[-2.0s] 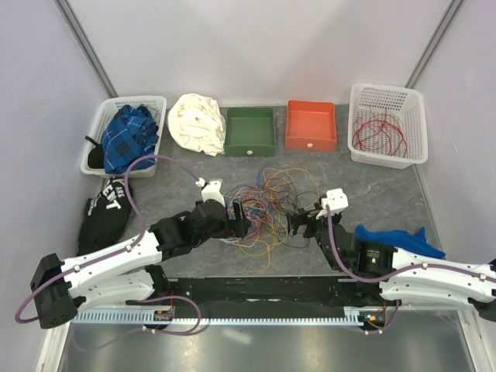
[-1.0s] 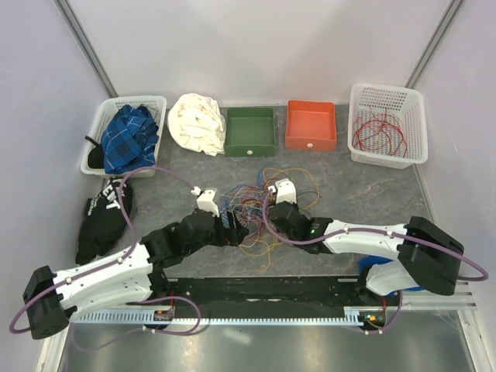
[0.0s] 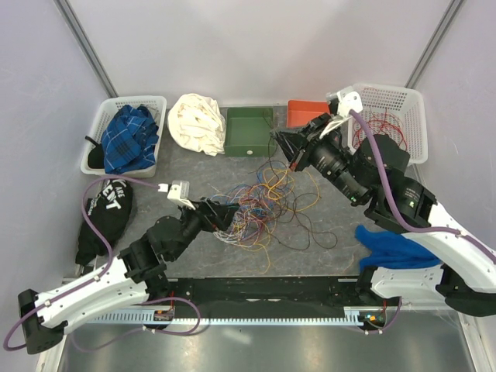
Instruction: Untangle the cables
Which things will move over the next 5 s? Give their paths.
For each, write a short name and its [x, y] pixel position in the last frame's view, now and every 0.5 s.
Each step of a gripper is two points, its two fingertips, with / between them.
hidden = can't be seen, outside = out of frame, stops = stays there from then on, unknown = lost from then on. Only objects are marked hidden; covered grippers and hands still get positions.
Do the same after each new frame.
short yellow cable: [262, 220] [263, 223] [265, 230] [270, 232] [270, 232] [268, 231] [262, 211] [251, 164] [254, 159] [245, 163] [287, 139]
robot's left gripper: [219, 202]/[238, 203] [220, 179]/[241, 184] [222, 183]/[246, 183] [227, 198]/[248, 197] [261, 211]/[275, 228] [267, 198]/[268, 199] [255, 170]/[255, 170] [254, 131]/[254, 131] [259, 132]/[259, 132] [253, 134]/[253, 134] [209, 166]/[238, 175]
robot's right gripper: [273, 129]/[273, 129] [268, 156]/[268, 156] [280, 177]/[280, 177] [293, 185]/[293, 185] [289, 184]/[289, 184] [289, 183]/[289, 183] [281, 190]/[306, 178] [269, 205]/[286, 189] [238, 206]/[249, 193] [232, 200]/[232, 200] [274, 118]/[274, 118]

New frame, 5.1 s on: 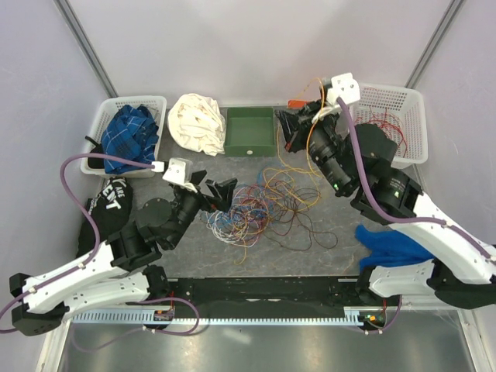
short yellow cable: [304, 130] [259, 132] [259, 158] [265, 171] [272, 183] [276, 190] [266, 175] [253, 156] [267, 142] [258, 122] [255, 122]
robot's left gripper: [207, 171]/[235, 178] [208, 193]/[232, 197] [208, 193]/[232, 197] [215, 181]/[240, 187] [217, 172]/[237, 189] [250, 175]/[270, 197] [266, 171]/[283, 192] [255, 151]/[255, 151] [265, 102]/[265, 102] [272, 73]/[272, 73] [265, 80]/[265, 80]
robot's right gripper: [278, 108]/[278, 108] [283, 106]/[283, 106] [285, 151]/[285, 151] [280, 163]/[280, 163] [280, 161]/[280, 161] [277, 162]/[277, 162] [275, 165]/[275, 165] [287, 172]/[290, 171] [282, 176]/[303, 167] [300, 181]/[322, 174] [302, 182]/[325, 176]

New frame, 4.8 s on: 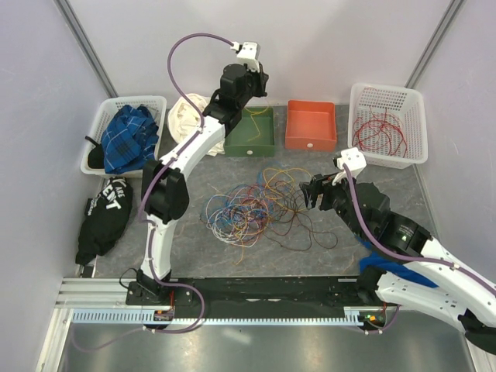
long yellow cable: [250, 222] [250, 222] [250, 222] [250, 222] [250, 222] [250, 222] [250, 222] [253, 220] [262, 191] [265, 187] [266, 187]
robot's left gripper: [267, 77]/[267, 77] [263, 87]/[263, 87] [247, 107]/[264, 109] [240, 90]/[264, 92] [238, 128]/[261, 126] [241, 180]/[265, 180] [230, 219]/[254, 217] [245, 216]/[245, 216] [236, 159]/[236, 159] [239, 162]/[239, 162] [238, 163]/[238, 163]
robot's right gripper: [302, 183]/[324, 176] [303, 183]/[326, 177] [302, 183]/[324, 178] [300, 187]/[321, 183] [297, 191]/[317, 187] [281, 210]/[299, 204] [287, 208]/[305, 202] [292, 209]/[311, 203] [286, 193]/[305, 186] [260, 189]/[275, 181] [261, 181]/[261, 181]

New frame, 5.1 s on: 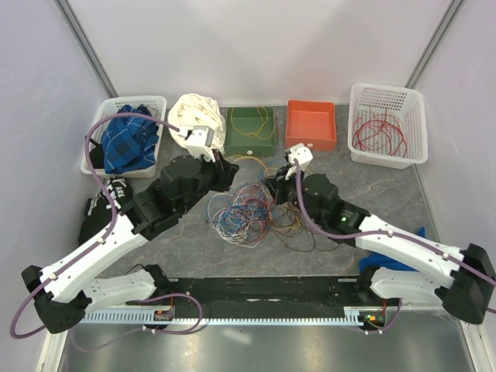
long yellow cable: [267, 188] [271, 133] [280, 101] [291, 82] [263, 111] [264, 114] [271, 120] [263, 125] [250, 121] stops
robot's left gripper: [234, 165]/[238, 166] [206, 192]/[231, 191] [208, 200]/[231, 199] [213, 202]/[233, 201] [232, 168]/[249, 177] [264, 145]/[275, 150] [228, 105]/[251, 111] [203, 141]/[232, 142] [188, 192]/[211, 185] [184, 219]/[204, 210] [187, 221]/[208, 211]
robot's right gripper: [264, 178]/[264, 178] [299, 116]/[299, 116] [303, 67]/[303, 67] [304, 62]/[304, 62] [276, 93]/[276, 93] [280, 102]/[280, 102] [286, 110]/[286, 110] [280, 106]/[280, 106] [264, 98]/[264, 98] [259, 88]/[259, 88] [264, 89]/[264, 89]

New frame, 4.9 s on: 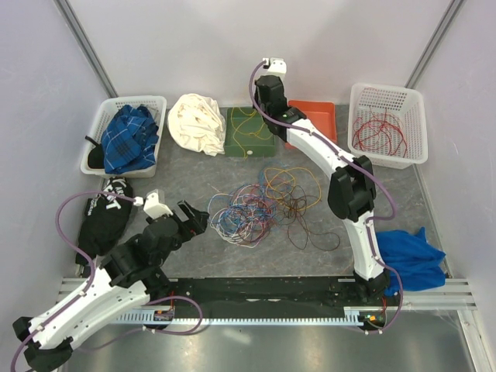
long yellow cable: [246, 129] [249, 104] [251, 92] [251, 106] [250, 123] [250, 125] stops
orange-yellow looped cable: [291, 187] [291, 187] [291, 187] [291, 187] [291, 187] [291, 187] [291, 187] [291, 187] [291, 186] [288, 192] [281, 203]
dark brown cable: [305, 219] [305, 219] [305, 219] [305, 219] [305, 219] [305, 219] [305, 219] [305, 219] [303, 219] [296, 223] [286, 228]
robot's left gripper: [185, 222]/[207, 213] [188, 219]/[209, 210] [189, 219]/[211, 210] [191, 217]/[213, 208] [193, 217]/[214, 207] [194, 217]/[215, 208] [205, 220]/[227, 211] [230, 204]/[253, 196] [242, 207]/[258, 203] [244, 206]/[244, 206] [230, 190]/[230, 190]
robot's right gripper: [262, 93]/[262, 93] [263, 69]/[263, 69] [271, 59]/[271, 59] [268, 81]/[268, 81] [265, 122]/[265, 122] [250, 127]/[273, 128] [264, 167]/[286, 166] [278, 188]/[299, 186] [285, 193]/[306, 190] [291, 192]/[312, 189] [281, 191]/[301, 185]

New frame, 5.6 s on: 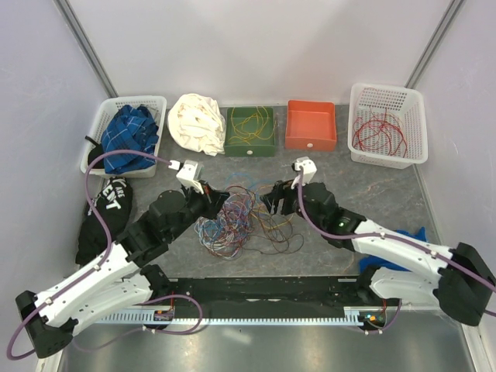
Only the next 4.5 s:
orange-yellow looped cable: [273, 217] [274, 218] [274, 218] [276, 205] [277, 201] [277, 201] [277, 201] [262, 192] [260, 195] [260, 195]
dark brown cable: [276, 234] [277, 235] [277, 236] [285, 235] stops
light blue cable: [245, 194] [245, 197] [246, 198] [257, 183] [263, 175] [266, 173] [270, 172] [281, 138] [261, 106] [264, 109]
robot's left gripper: [228, 192]/[228, 192] [231, 199]/[231, 199] [234, 200]/[234, 200] [218, 196]/[239, 201] [221, 186]/[242, 194] [250, 181]/[267, 193] [268, 177]/[272, 179] [263, 132]/[263, 132] [253, 95]/[253, 95] [265, 102]/[265, 102]
robot's right gripper: [262, 196]/[279, 191] [254, 180]/[269, 173] [251, 189]/[261, 184] [268, 166]/[268, 166] [281, 144]/[281, 144] [280, 148]/[280, 148] [288, 150]/[288, 150] [299, 163]/[319, 158] [293, 181]/[312, 174] [265, 173]/[285, 162]

